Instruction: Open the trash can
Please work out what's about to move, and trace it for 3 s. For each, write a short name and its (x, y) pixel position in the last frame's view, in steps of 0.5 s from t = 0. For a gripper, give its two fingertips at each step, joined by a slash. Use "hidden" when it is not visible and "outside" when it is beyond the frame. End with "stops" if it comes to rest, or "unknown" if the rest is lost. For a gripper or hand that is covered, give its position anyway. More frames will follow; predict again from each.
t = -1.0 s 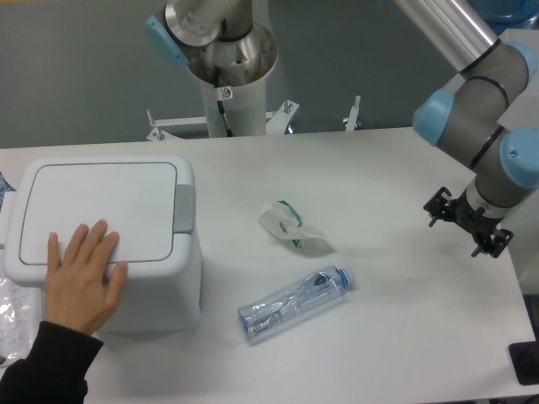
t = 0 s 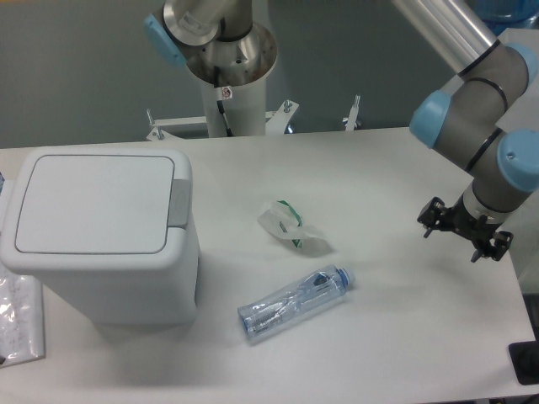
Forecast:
white trash can lid: (94, 204) (94, 204) (94, 204) (94, 204) (80, 195) (62, 184) (44, 173)
black two-finger gripper: (425, 237)/(473, 261) (380, 252)/(434, 271) (335, 268)/(395, 281) (269, 249)/(333, 266) (234, 234)/(299, 253) (210, 223)/(274, 244) (186, 211)/(249, 234)

